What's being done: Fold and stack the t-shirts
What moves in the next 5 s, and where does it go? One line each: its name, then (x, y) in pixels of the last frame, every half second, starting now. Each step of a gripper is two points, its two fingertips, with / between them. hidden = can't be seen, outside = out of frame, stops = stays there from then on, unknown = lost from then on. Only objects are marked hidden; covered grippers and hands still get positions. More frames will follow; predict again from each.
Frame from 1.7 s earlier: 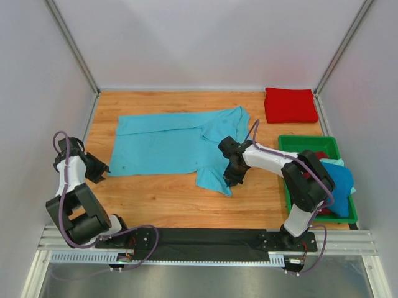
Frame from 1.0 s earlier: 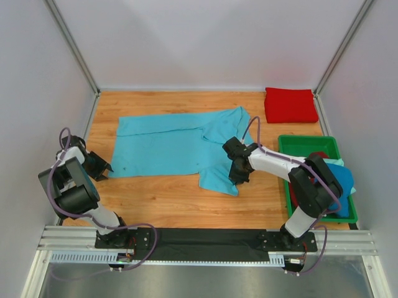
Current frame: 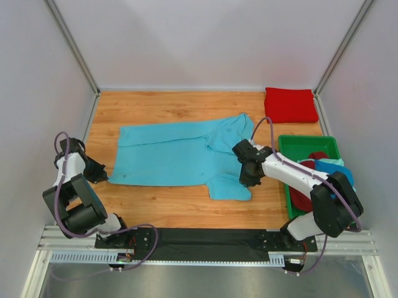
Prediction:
turquoise t-shirt: (187, 155) (188, 150) (189, 146) (190, 142) stops
robot's left gripper: (107, 179)/(107, 179) (111, 169)/(111, 169) (109, 157)/(109, 157) (112, 151)/(112, 151) (113, 147)/(113, 147) (115, 143)/(115, 143) (109, 149)/(114, 144) (125, 156)/(127, 154) (111, 155)/(117, 150) (116, 155)/(122, 151) (118, 158)/(121, 156)
robot's right gripper: (246, 185)/(246, 185) (243, 159)/(243, 159) (242, 143)/(242, 143) (241, 138)/(241, 138) (242, 136)/(242, 136) (242, 133)/(243, 133) (239, 128)/(247, 131) (199, 142)/(200, 142) (198, 145)/(202, 146) (199, 153)/(204, 154) (199, 153)/(203, 153)

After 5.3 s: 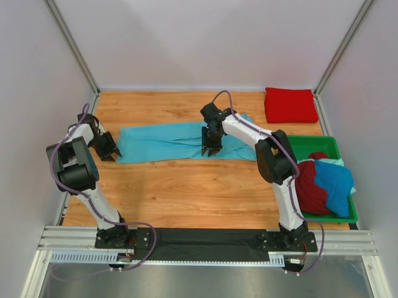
turquoise t-shirt: (191, 140) (191, 140) (191, 140) (191, 140) (191, 140) (191, 140) (191, 140) (191, 140) (190, 143) (194, 160) (196, 167)
robot's left gripper: (115, 160)/(121, 156) (112, 145)/(118, 140) (116, 138)/(122, 134) (117, 139)/(122, 136) (121, 138)/(121, 138) (124, 143)/(124, 143) (122, 143)/(122, 143) (122, 143)/(122, 143) (118, 147)/(118, 147) (113, 177)/(113, 177) (113, 179)/(113, 179)
robot's right gripper: (204, 155)/(209, 155) (238, 138)/(245, 141) (241, 137)/(249, 140) (244, 136)/(251, 139) (243, 137)/(250, 141) (245, 138)/(251, 140) (245, 140)/(250, 142) (247, 142)/(247, 142) (250, 144)/(250, 144) (257, 190)/(257, 190) (255, 200)/(258, 202)

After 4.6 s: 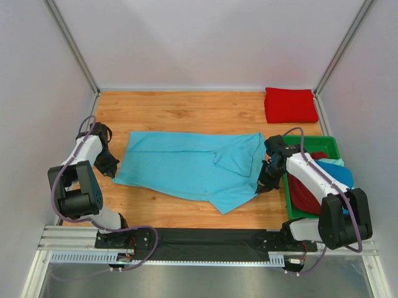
turquoise t-shirt: (196, 166) (196, 167) (196, 168) (196, 168) (196, 168) (197, 168) (197, 163) (197, 159) stops
robot's left gripper: (113, 177)/(113, 177) (113, 180)/(113, 180) (113, 181)/(113, 181) (113, 181)/(113, 181) (112, 180)/(112, 180) (112, 184)/(112, 184) (112, 170)/(112, 170) (116, 159)/(116, 159) (121, 154)/(121, 154) stops
robot's right gripper: (256, 192)/(256, 193) (254, 203)/(258, 205) (253, 205)/(254, 205) (254, 205)/(255, 205) (256, 209)/(256, 209) (259, 215)/(259, 215) (258, 170)/(258, 170) (255, 153)/(255, 153) (256, 152)/(256, 152) (256, 151)/(256, 151) (256, 144)/(256, 144)

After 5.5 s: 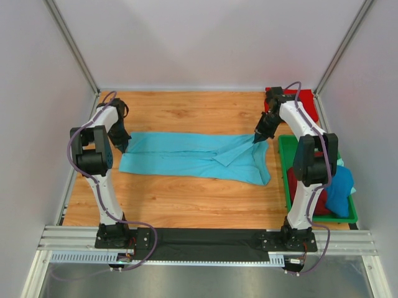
robot's left gripper: (123, 153)/(123, 153) (124, 152)/(124, 152) (122, 149)/(122, 149) (124, 150)/(124, 150) (110, 148)/(119, 145) (143, 152)/(146, 150) (142, 162)/(146, 160) (137, 169)/(143, 166) (136, 165)/(142, 162) stops
robot's right gripper: (255, 142)/(255, 142) (256, 142)/(256, 142) (257, 142)/(257, 142) (255, 140)/(255, 140) (256, 132)/(263, 135) (253, 161)/(255, 162) (259, 174)/(262, 175) (239, 155)/(248, 158) (221, 157)/(226, 160) (221, 161)/(225, 164) (217, 147)/(217, 147)

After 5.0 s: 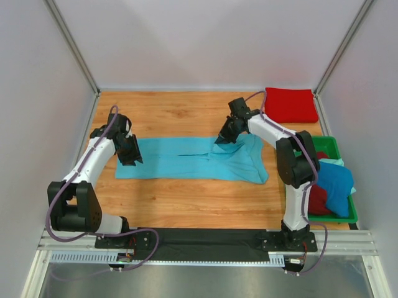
turquoise t-shirt: (193, 158) (193, 158) (193, 158) (189, 154) (190, 160) (194, 161) (203, 164) (204, 162) (203, 161) (203, 157) (202, 154)
robot's left gripper: (136, 164)/(142, 162) (137, 166)/(147, 163) (146, 170)/(156, 168) (161, 184)/(170, 181) (185, 176)/(199, 174) (164, 175)/(183, 177) (188, 195)/(206, 191) (185, 176)/(202, 174) (167, 191)/(181, 189) (159, 200)/(173, 195) (167, 206)/(174, 204)
robot's right gripper: (216, 143)/(216, 144) (225, 136)/(235, 141) (230, 153)/(242, 159) (223, 132)/(235, 135) (215, 119)/(232, 121) (206, 122)/(224, 122) (201, 129)/(217, 126) (200, 119)/(217, 117) (198, 131)/(216, 129) (196, 125)/(212, 123) (207, 121)/(226, 120)

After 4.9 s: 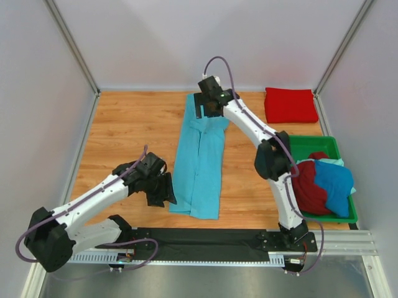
turquoise t-shirt: (202, 154) (202, 154) (202, 154) (201, 154) (202, 155) (204, 141) (205, 135) (205, 134) (205, 132) (205, 133) (205, 138)
robot's left gripper: (165, 205)/(176, 202) (163, 206)/(174, 203) (163, 212)/(173, 209) (167, 211)/(167, 211) (168, 215)/(168, 215) (180, 161)/(180, 161) (182, 143)/(182, 143) (183, 134)/(183, 134) (174, 127)/(183, 123) (168, 150)/(179, 147) (183, 161)/(183, 161)
robot's right gripper: (202, 116)/(220, 114) (221, 204)/(237, 205) (209, 212)/(222, 216) (213, 215)/(213, 215) (219, 218)/(219, 218) (218, 167)/(218, 167) (222, 148)/(222, 148) (220, 141)/(220, 141) (223, 128)/(232, 132) (217, 160)/(229, 163) (220, 168)/(220, 168)

